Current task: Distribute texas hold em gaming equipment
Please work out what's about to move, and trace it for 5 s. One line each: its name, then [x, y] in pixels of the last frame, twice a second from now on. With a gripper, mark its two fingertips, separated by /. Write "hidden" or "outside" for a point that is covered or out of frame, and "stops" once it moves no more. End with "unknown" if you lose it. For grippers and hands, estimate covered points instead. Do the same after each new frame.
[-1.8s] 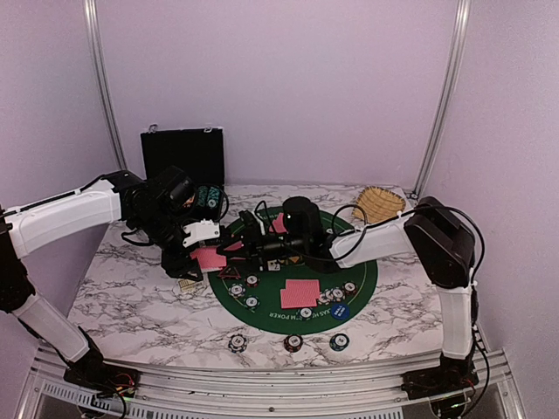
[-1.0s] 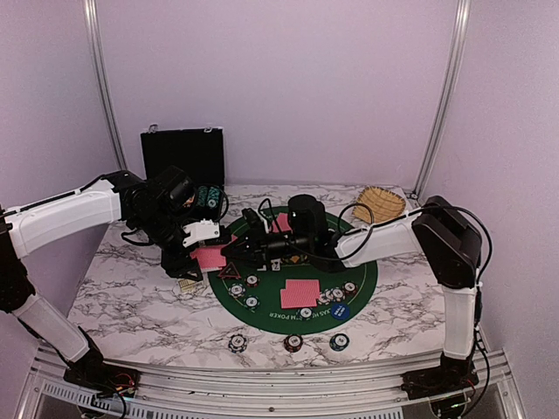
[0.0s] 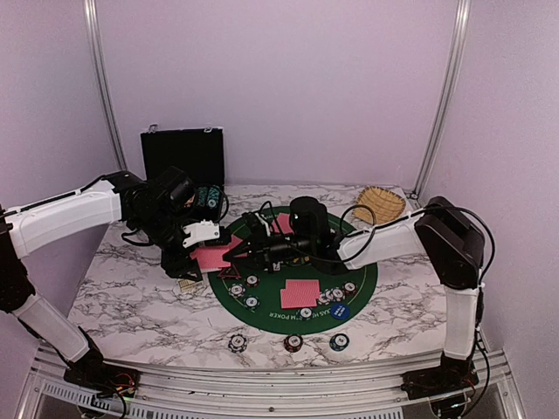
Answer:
red-backed number card: [215, 257] [255, 238] [282, 218] hidden hidden hidden hidden [277, 257] stops
robot's right gripper: [225, 257]/[225, 258] [268, 238]/[268, 238] [288, 219]/[288, 219] [285, 239]/[285, 239] [287, 249]/[287, 249] [281, 261]/[281, 257] [277, 268]/[286, 243] [280, 206]/[307, 193] [261, 232]/[278, 239] [230, 245]/[246, 259] [220, 248]/[234, 266]

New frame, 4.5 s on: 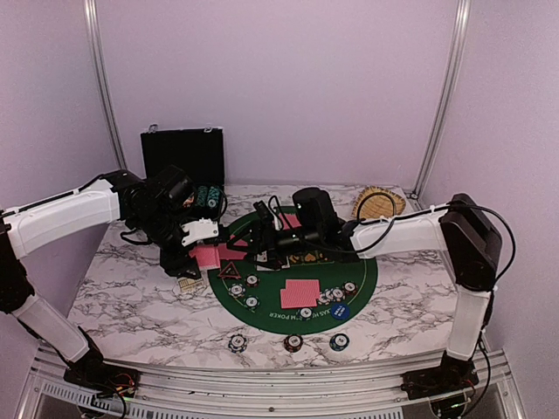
red-backed face card: [204, 256] [205, 254] [206, 254] [206, 254] [208, 255] [212, 254] [214, 253] [214, 253] [217, 252] [252, 233] [274, 226]
robot's right gripper: [228, 246]/[245, 260] [219, 248]/[233, 266] [205, 252]/[217, 270] [191, 253]/[202, 272] [200, 252]/[211, 267] [210, 250]/[219, 262] [219, 249]/[226, 259] [222, 248]/[226, 253] [226, 250]/[226, 250] [261, 236]/[261, 236] [290, 220]/[290, 220]

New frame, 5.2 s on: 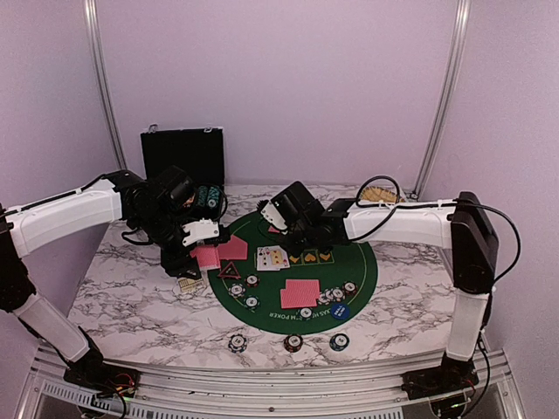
robot's right gripper: [291, 232]/[291, 231] [289, 238]/[290, 238] [290, 250]/[290, 250] [285, 261]/[289, 250] [279, 232]/[303, 206] [274, 206]/[297, 204] [233, 250]/[249, 262] [216, 248]/[228, 264] [199, 251]/[210, 269] [193, 254]/[203, 272] [211, 251]/[218, 265]

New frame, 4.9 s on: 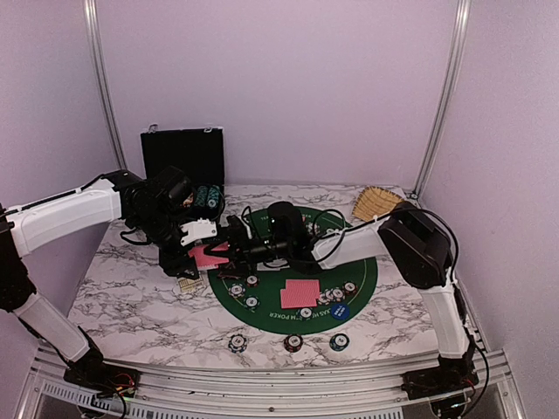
red-backed playing card: [211, 255] [216, 257] [227, 262] [237, 261] [287, 250] [302, 251] [303, 252] stops
robot's right gripper: [207, 252]/[215, 266] [217, 251]/[221, 259] [223, 250]/[224, 251] [235, 249]/[235, 249] [287, 234]/[287, 234] [303, 240]/[304, 240] [303, 241]/[305, 243] [304, 238]/[316, 246] [295, 219]/[314, 230] [233, 248]/[249, 261] [213, 252]/[227, 269]

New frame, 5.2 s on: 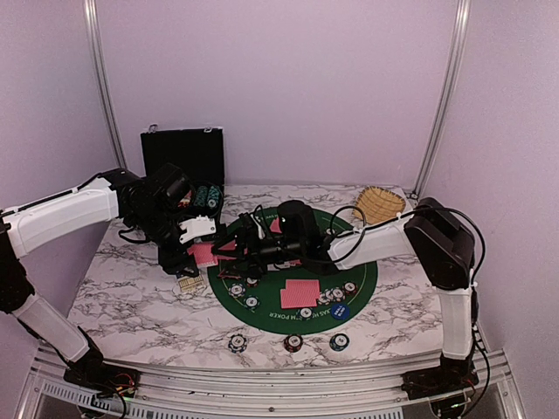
red-backed playing card: [202, 253] [202, 252] [204, 252] [209, 253] [214, 254] [218, 256] [220, 250] [254, 242] [316, 236] [321, 249] [323, 251]
robot's right gripper: [213, 251]/[225, 268] [207, 247]/[219, 265] [188, 253]/[199, 270] [207, 251]/[215, 266] [213, 249]/[218, 258] [221, 254]/[225, 259] [234, 246]/[235, 248] [261, 240]/[261, 240] [325, 233]/[325, 233] [328, 245]/[328, 245] [332, 249]/[332, 249]

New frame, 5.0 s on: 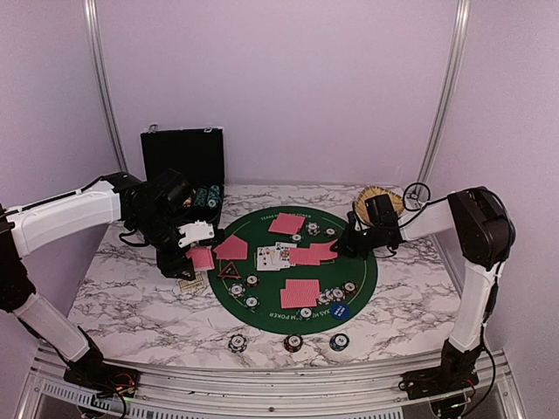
red-backed card deck: [200, 258] [199, 258] [198, 258] [197, 260] [193, 262] [183, 264] [164, 264] [155, 265] [156, 272] [154, 278] [154, 278]
robot's left gripper: [189, 257]/[193, 279] [188, 257]/[191, 278] [187, 257]/[191, 278] [187, 257]/[191, 278] [185, 260]/[189, 281] [168, 261]/[175, 280] [143, 260]/[155, 276] [143, 272]/[156, 286] [149, 271]/[162, 286] [148, 265]/[166, 286] [139, 217]/[164, 234]
robot's right gripper: [332, 249]/[332, 249] [333, 251]/[333, 251] [330, 250]/[331, 250] [329, 249]/[333, 250] [326, 247]/[345, 248] [331, 229]/[350, 233] [333, 242]/[352, 248] [333, 238]/[352, 245] [335, 237]/[354, 245] [336, 236]/[356, 244] [361, 213]/[389, 225]

